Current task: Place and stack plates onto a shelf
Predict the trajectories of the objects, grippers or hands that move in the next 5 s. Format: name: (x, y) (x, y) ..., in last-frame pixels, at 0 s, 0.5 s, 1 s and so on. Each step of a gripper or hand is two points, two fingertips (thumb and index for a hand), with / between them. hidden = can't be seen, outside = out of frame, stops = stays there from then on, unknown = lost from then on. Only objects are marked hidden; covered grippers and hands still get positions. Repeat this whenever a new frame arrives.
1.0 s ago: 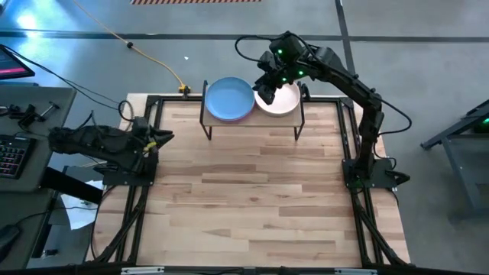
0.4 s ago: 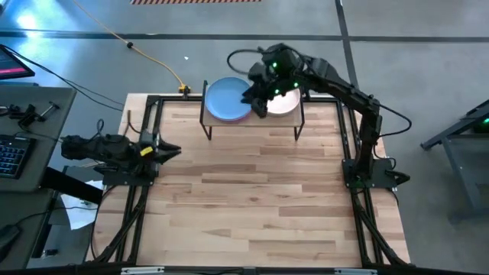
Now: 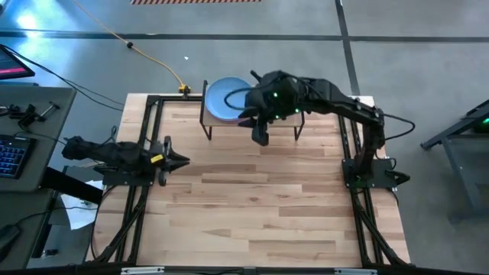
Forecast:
robot's right gripper: (239, 123)/(240, 117) (267, 117)/(267, 110) (382, 90)/(383, 84) (407, 103)/(409, 99) (328, 124)/(330, 120) (308, 138)/(309, 134) (304, 147)/(304, 143) (304, 147)/(304, 143) (305, 150)/(306, 146) (306, 154)/(306, 150) (306, 154)/(306, 150)

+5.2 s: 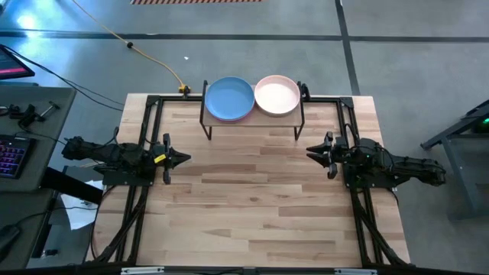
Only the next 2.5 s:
black-gloved human hand: outside (1, 258)/(5, 248) (1, 251)/(7, 240) (1, 243)/(9, 232) stops

